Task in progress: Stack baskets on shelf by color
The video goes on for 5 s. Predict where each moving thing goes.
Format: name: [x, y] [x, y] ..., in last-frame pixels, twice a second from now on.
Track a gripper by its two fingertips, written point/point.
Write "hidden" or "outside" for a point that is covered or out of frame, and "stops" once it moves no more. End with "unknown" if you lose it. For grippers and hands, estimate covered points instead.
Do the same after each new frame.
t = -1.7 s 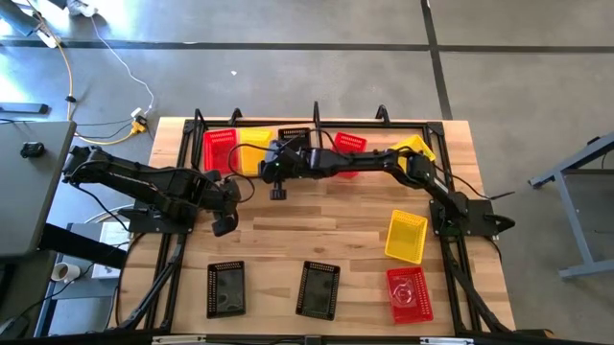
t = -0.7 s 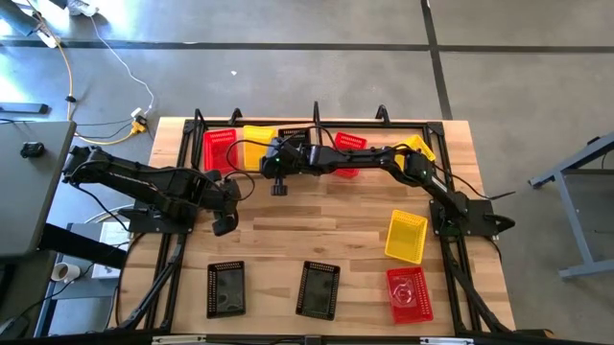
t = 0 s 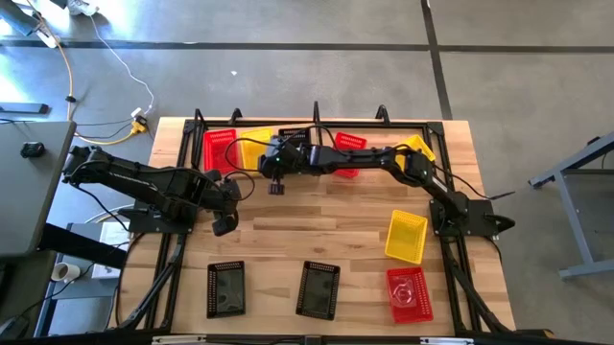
robot's left gripper: [231, 204]/[233, 208] [233, 194]/[234, 198] [233, 191]/[235, 195] [233, 191]/[235, 195] [233, 191]/[235, 196] [233, 192]/[235, 197] [233, 193]/[234, 197] [233, 193]/[234, 197] [233, 194]/[234, 198] [233, 196]/[234, 200] [232, 199]/[234, 204]
robot's right gripper: [260, 169]/[261, 165] [274, 151]/[275, 147] [306, 122]/[307, 118] [328, 123]/[329, 120] [327, 137]/[329, 134] [324, 144]/[326, 142] [322, 147]/[324, 144] [320, 152]/[322, 149] [330, 158]/[332, 155] [343, 178]/[344, 175] [341, 205]/[342, 202]

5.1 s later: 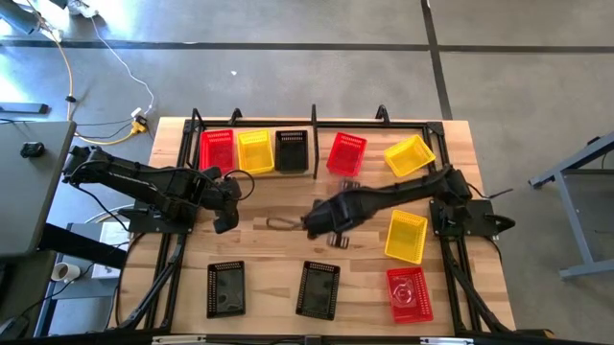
black plastic basket: [318, 290] [318, 290] [318, 290] [318, 290] [318, 290] [314, 284] [309, 275] [291, 226] [285, 180] [289, 151] [292, 145]
robot's right gripper: [338, 215]/[339, 211] [324, 261]/[324, 257] [319, 303]/[318, 292] [318, 323]/[318, 312] [320, 323]/[319, 314] [321, 316]/[321, 315] [316, 298]/[316, 298] [299, 250]/[299, 250] [292, 201]/[292, 201] [296, 172]/[296, 172] [295, 161]/[295, 161]

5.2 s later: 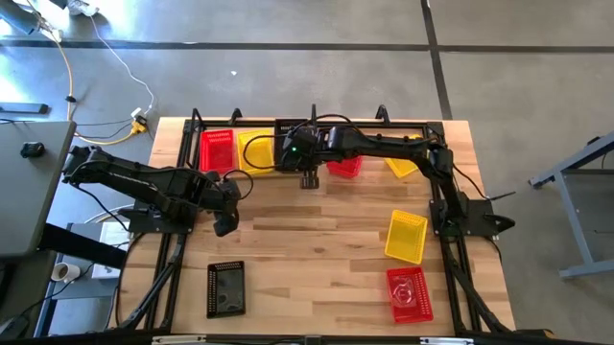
robot's left gripper: [231, 205]/[233, 210] [231, 205]/[233, 210] [231, 205]/[233, 210] [231, 205]/[233, 210] [231, 205]/[233, 210] [231, 205]/[233, 210] [231, 205]/[233, 209] [231, 205]/[233, 209] [231, 204]/[233, 210] [236, 205]/[239, 213] [249, 206]/[251, 215]
robot's right gripper: [298, 162]/[298, 162] [296, 165]/[296, 165] [297, 166]/[297, 166] [296, 166]/[296, 166] [296, 164]/[296, 163] [296, 165]/[296, 162] [296, 165]/[296, 164] [297, 167]/[297, 159] [307, 173]/[307, 165] [320, 170]/[321, 162] [344, 175]/[347, 167]

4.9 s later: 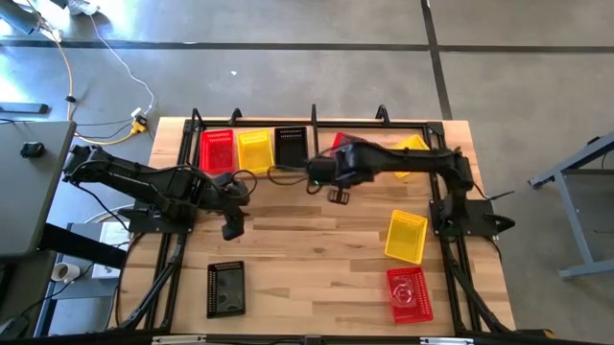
black plastic basket: [226, 289] [226, 289] [226, 289] [226, 289] [226, 289] [226, 289] [226, 289] [225, 291] [237, 281] [267, 252] [295, 227]
robot's left gripper: [248, 206]/[249, 215] [250, 207]/[252, 216] [246, 226]/[246, 235] [235, 267]/[233, 277] [217, 283]/[219, 291] [206, 281]/[211, 287] [206, 276]/[212, 283] [212, 275]/[214, 278] [235, 264]/[235, 265] [267, 232]/[267, 233] [286, 208]/[286, 208]
robot's right gripper: [339, 173]/[341, 164] [365, 192]/[369, 184] [374, 209]/[379, 202] [372, 210]/[377, 203] [369, 212]/[375, 205] [367, 214]/[372, 206] [363, 216]/[367, 208] [360, 217]/[365, 209] [336, 240]/[338, 231] [323, 257]/[324, 248] [312, 258]/[311, 248]

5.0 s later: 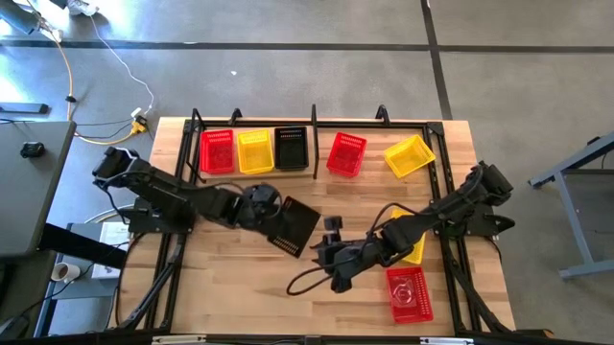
black plastic basket: [295, 227] [309, 210] [315, 195] [316, 186] [319, 181] [321, 177] [321, 177] [315, 176] [300, 162] [295, 132] [291, 121]
robot's left gripper: [286, 208]/[286, 208] [299, 191]/[300, 192] [303, 177]/[303, 177] [304, 170]/[304, 170] [308, 169]/[308, 169] [307, 168]/[307, 169] [303, 163]/[309, 169] [285, 151]/[292, 160] [260, 158]/[267, 166] [254, 171]/[260, 179] [254, 172]/[260, 180]
robot's right gripper: [312, 258]/[311, 248] [309, 246]/[307, 236] [313, 231]/[312, 222] [316, 218]/[315, 209] [325, 208]/[324, 199] [323, 198]/[323, 197] [323, 201]/[323, 201] [318, 199]/[318, 199] [304, 185]/[304, 185] [300, 155]/[300, 155] [293, 145]/[293, 145]

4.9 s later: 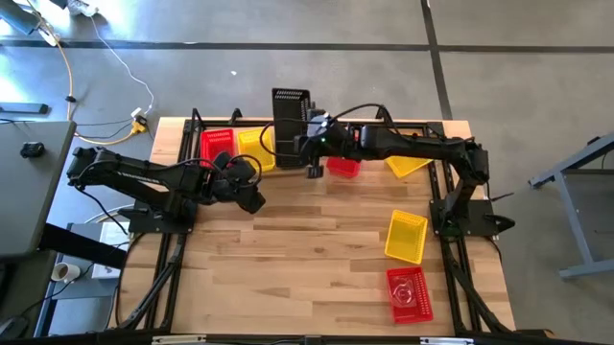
black plastic basket: [292, 118] [290, 132] [290, 140] stops
robot's left gripper: [254, 172]/[260, 180] [253, 173]/[260, 181] [253, 173]/[260, 181] [253, 173]/[260, 181] [253, 173]/[260, 181] [253, 173]/[260, 181] [253, 173]/[260, 181] [250, 174]/[256, 182] [252, 186]/[258, 195] [251, 194]/[256, 203] [251, 199]/[256, 208]
robot's right gripper: [295, 143]/[295, 143] [292, 157]/[292, 157] [294, 160]/[294, 160] [296, 162]/[296, 162] [296, 162]/[296, 162] [296, 162]/[296, 160] [295, 161]/[295, 155] [296, 164]/[296, 158] [311, 185]/[311, 179] [332, 193]/[333, 187] [361, 210]/[364, 205]

